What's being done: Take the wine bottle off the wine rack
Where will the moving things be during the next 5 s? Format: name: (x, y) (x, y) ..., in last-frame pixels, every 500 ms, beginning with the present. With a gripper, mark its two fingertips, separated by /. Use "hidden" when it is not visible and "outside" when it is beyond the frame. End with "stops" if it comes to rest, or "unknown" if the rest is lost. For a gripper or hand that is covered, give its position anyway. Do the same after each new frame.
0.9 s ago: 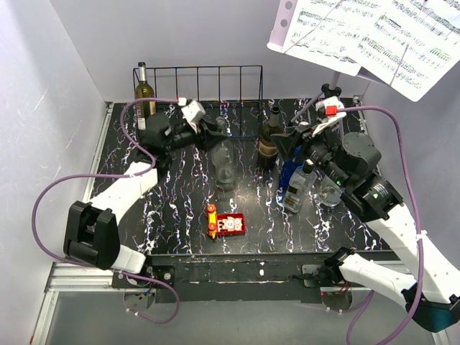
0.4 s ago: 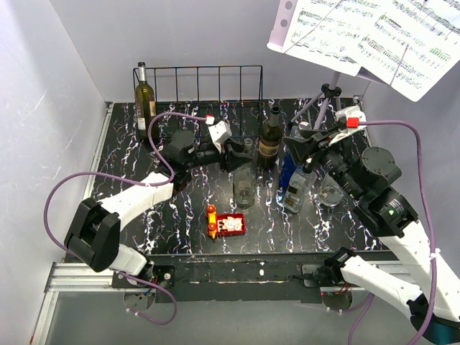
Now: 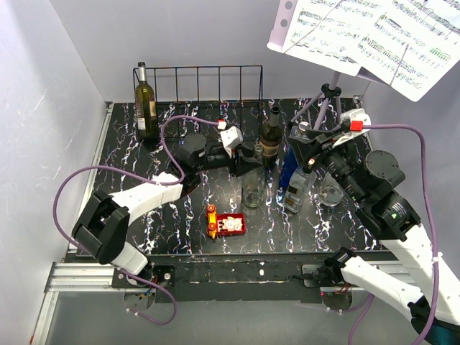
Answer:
olive-green labelled wine bottle: (146, 106) (146, 106) (146, 106) hidden (146, 106) (146, 106) (146, 106) (147, 106) (147, 102) (147, 96) (163, 112)
robot's left gripper: (260, 156)/(262, 163) (254, 133)/(265, 157) (216, 100)/(238, 118) (153, 74)/(178, 79) (128, 71)/(144, 69) (139, 82)/(150, 81) (139, 72)/(148, 71) (148, 75)/(152, 75) (149, 75)/(154, 75) (142, 66)/(147, 67) (155, 78)/(160, 81)
robot's right gripper: (290, 137)/(307, 130) (292, 138)/(309, 132) (294, 140)/(311, 133) (290, 143)/(307, 135) (283, 145)/(299, 138) (273, 146)/(288, 139) (267, 142)/(281, 135) (263, 139)/(277, 132) (261, 138)/(274, 132) (273, 140)/(287, 133) (278, 148)/(292, 141)

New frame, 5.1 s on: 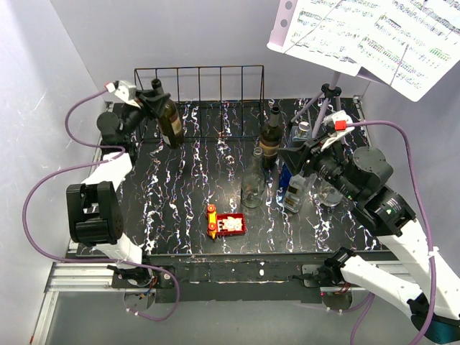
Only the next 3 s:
olive-green labelled wine bottle: (168, 118) (205, 139) (216, 152) (217, 164) stops
robot's left gripper: (165, 91)/(170, 94) (206, 113)/(210, 118) (219, 128)/(222, 133) (220, 134)/(226, 144) (215, 122)/(227, 142) (185, 126)/(204, 153) (165, 164)/(187, 184)
robot's right gripper: (279, 149)/(293, 142) (283, 150)/(297, 142) (284, 153)/(298, 146) (286, 154)/(299, 147) (290, 159)/(304, 152) (303, 176)/(322, 172) (299, 183)/(320, 181)

